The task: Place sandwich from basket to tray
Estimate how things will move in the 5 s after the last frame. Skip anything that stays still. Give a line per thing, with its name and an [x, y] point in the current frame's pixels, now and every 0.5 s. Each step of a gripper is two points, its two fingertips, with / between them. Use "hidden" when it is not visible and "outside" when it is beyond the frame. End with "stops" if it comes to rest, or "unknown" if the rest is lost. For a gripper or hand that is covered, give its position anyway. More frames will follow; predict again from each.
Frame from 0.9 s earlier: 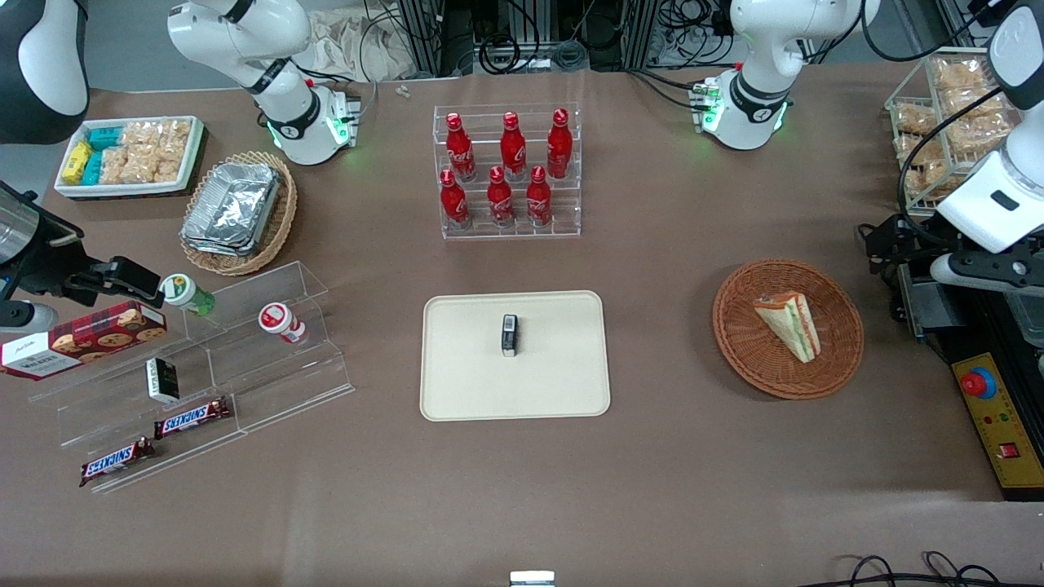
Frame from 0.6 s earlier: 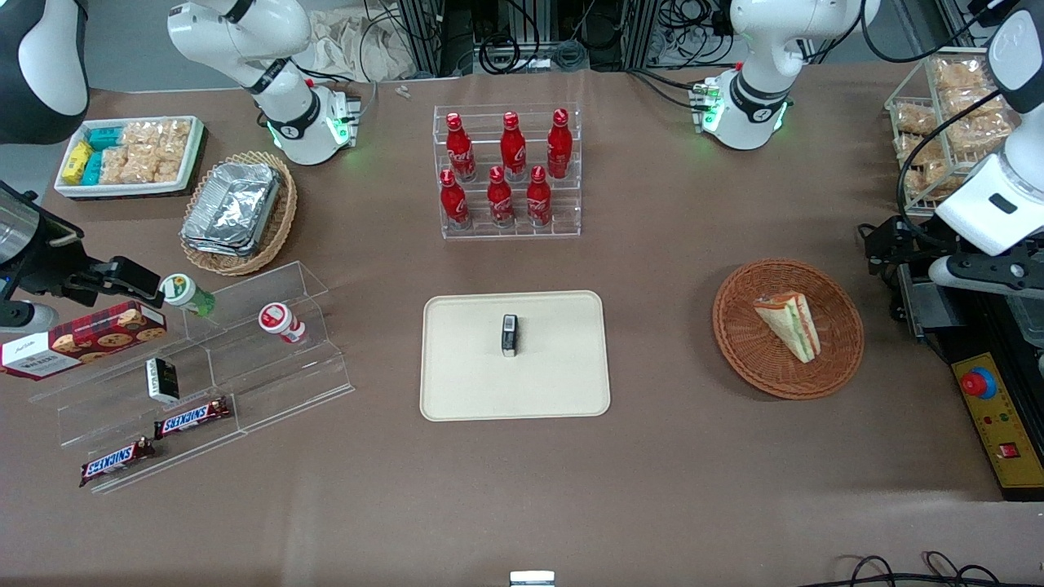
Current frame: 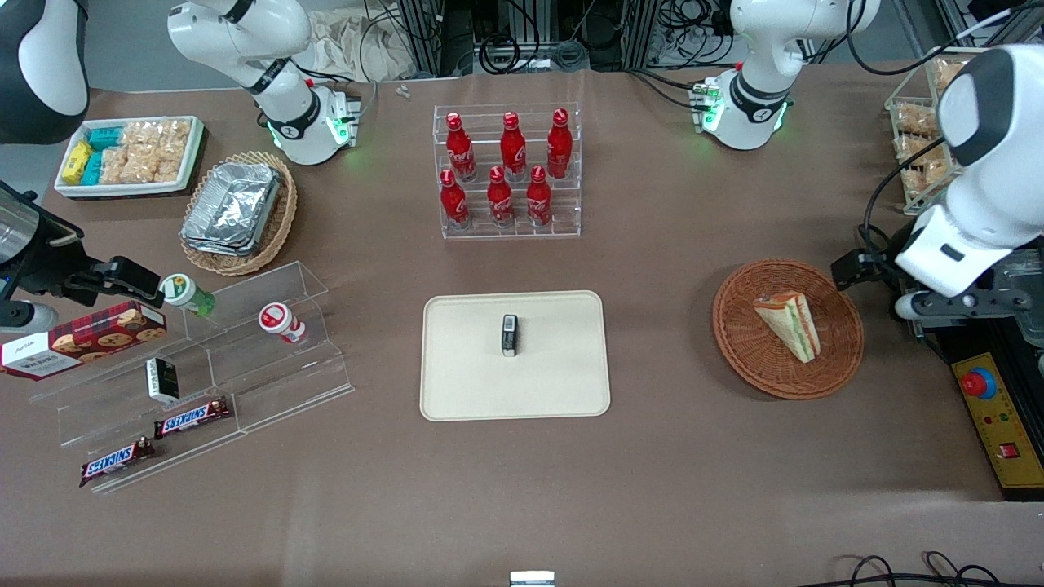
wrapped triangular sandwich: [791, 323] [791, 323] [791, 323] [791, 326] [791, 329] [804, 328] [812, 324] [782, 325] [726, 329] [666, 330] [625, 335]
gripper: [839, 285]/[901, 283] [795, 307]/[838, 289] [793, 316]/[826, 295] [781, 319]/[810, 296] [777, 320]/[794, 307] [789, 325]/[796, 320] [804, 307]/[813, 302] [773, 311]/[783, 307] [717, 309]/[728, 307] [648, 297]/[659, 296] [615, 312]/[626, 312]

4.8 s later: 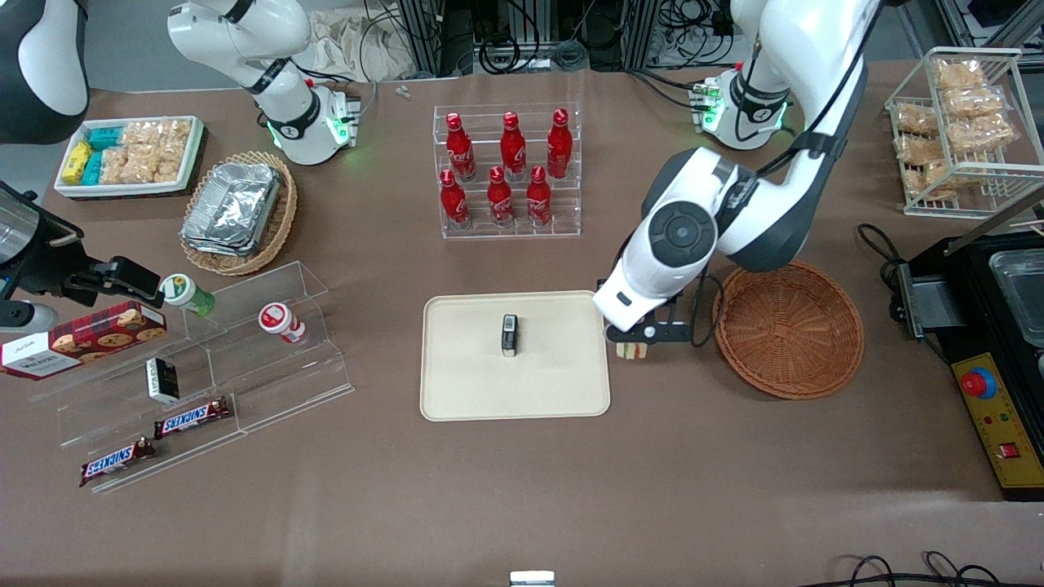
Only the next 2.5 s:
wrapped triangular sandwich: [633, 331] [616, 340] [598, 348] [581, 357] stops
gripper: [625, 300]/[635, 300] [592, 324]/[602, 324] [575, 340]/[584, 339] [567, 341]/[590, 339] [563, 350]/[610, 344] [677, 331]/[734, 322]

